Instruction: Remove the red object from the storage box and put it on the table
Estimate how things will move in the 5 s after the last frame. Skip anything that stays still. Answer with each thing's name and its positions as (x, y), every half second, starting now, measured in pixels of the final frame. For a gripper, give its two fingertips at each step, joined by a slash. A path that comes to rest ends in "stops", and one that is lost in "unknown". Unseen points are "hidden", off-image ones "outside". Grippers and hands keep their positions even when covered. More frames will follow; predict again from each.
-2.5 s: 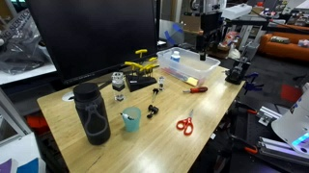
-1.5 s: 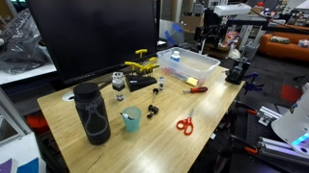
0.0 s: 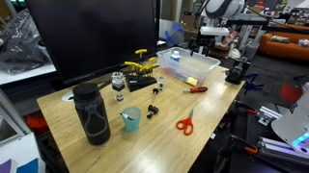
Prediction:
gripper: (205, 56)/(192, 56) (205, 56)/(192, 56) (202, 62)/(189, 61) (196, 67)/(184, 67) (191, 70)/(180, 71) (191, 71)/(181, 72) (192, 72)/(181, 72) (195, 75)/(183, 75) (194, 76)/(183, 75) (192, 75)/(184, 75) (190, 75)/(187, 75)

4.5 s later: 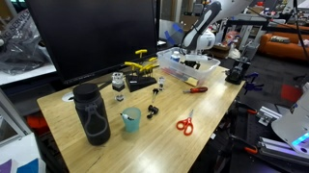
red-handled pliers: (188, 77) (189, 76) (192, 76) (193, 70) (193, 65) (190, 63) (186, 61) (184, 59) (182, 57) stops
gripper: (192, 75)/(184, 75) (190, 75)/(187, 75) (191, 74)/(189, 74) (192, 70)/(190, 70) (191, 64)/(189, 64) (185, 63)/(183, 62) (182, 60)/(180, 59) (181, 57)/(179, 56) (178, 54)/(176, 53) stops

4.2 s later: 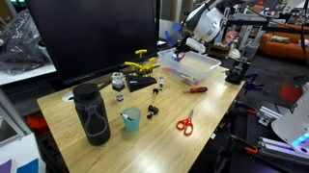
red-handled pliers: (181, 57) (180, 57) (180, 57) (180, 57) (180, 57) (178, 55) (176, 54) (174, 53) stops
gripper: (177, 54)/(176, 53) (177, 54)/(176, 53) (177, 54)/(176, 53) (177, 54)/(176, 53) (177, 55)/(175, 54) (176, 53)/(174, 52) (172, 51)/(171, 50) (171, 49)/(170, 49) (171, 49)/(170, 48) (171, 50)/(170, 49) (170, 52)/(169, 51)

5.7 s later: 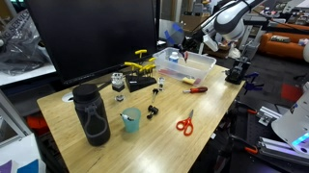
red-handled pliers: (185, 56) (189, 53) (189, 55) (183, 61) (177, 70) (178, 81) (178, 87) (178, 90) (177, 89) (172, 91) (170, 93)
gripper: (181, 52)/(180, 51) (184, 47)/(183, 47) (184, 51)/(183, 50) (181, 55)/(179, 54) (170, 68)/(169, 68) (173, 82)/(172, 81) (173, 89)/(171, 88) (174, 93)/(173, 92) (172, 91)/(170, 91) (169, 91)/(167, 91) (169, 90)/(165, 90)

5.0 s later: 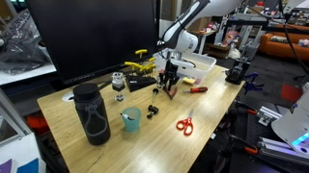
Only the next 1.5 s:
gripper: (169, 90)/(165, 90) (170, 90)/(162, 89) (171, 83)/(159, 81) (172, 75)/(161, 73)

